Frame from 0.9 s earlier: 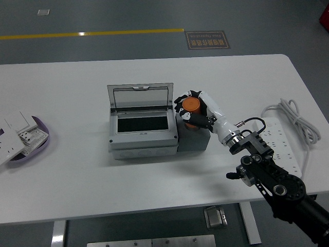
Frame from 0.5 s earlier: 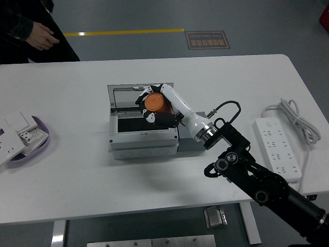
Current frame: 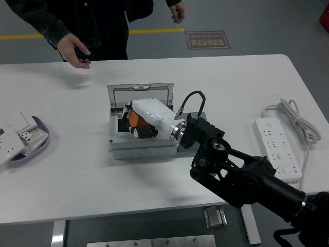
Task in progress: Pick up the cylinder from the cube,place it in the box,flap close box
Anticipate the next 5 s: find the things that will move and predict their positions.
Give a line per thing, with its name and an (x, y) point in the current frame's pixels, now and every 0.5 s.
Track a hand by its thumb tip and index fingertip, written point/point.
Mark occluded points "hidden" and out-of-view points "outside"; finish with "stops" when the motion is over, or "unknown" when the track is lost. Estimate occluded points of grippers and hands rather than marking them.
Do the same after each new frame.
orange cylinder: (141, 118) (145, 115) (147, 120) (147, 125) (156, 125) (158, 125) stops
transparent hinged box lid: (141, 96) (141, 96) (141, 96) (141, 96) (140, 99) (140, 99) (140, 101) (142, 122) stops
white and black robot hand: (131, 129)/(123, 114) (136, 125)/(129, 113) (132, 131)/(128, 116) (117, 132)/(116, 110) (116, 102)/(118, 78) (137, 99)/(139, 78) (129, 119)/(126, 94) (124, 133)/(122, 107) (161, 111)/(163, 89) (224, 103)/(224, 81) (253, 107)/(251, 85)
human hand on the left: (89, 54)/(89, 67) (123, 85)/(109, 111) (126, 86)/(109, 110) (126, 85)/(109, 110) (127, 84)/(109, 110) (127, 84)/(109, 111) (126, 85)/(109, 111) (127, 94)/(107, 118) (94, 54)/(86, 63) (43, 48)/(38, 52) outside
human hand on the right: (175, 21)/(178, 23) (160, 84)/(177, 105) (161, 84)/(176, 106) (161, 84)/(175, 107) (161, 84)/(175, 107) (161, 86)/(175, 109) (163, 84)/(178, 106) (162, 93)/(181, 105) (148, 62)/(154, 71) outside outside

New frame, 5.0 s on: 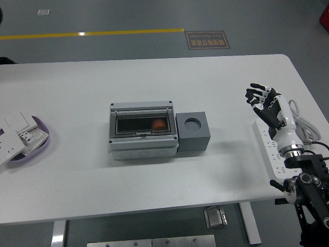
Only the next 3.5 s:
white and black robot hand: (253, 107)/(251, 85) (254, 109)/(251, 86) (262, 105)/(260, 82) (268, 101)/(267, 78) (271, 98)/(269, 74) (268, 97)/(267, 74) (257, 94)/(255, 69) (254, 95)/(252, 68)

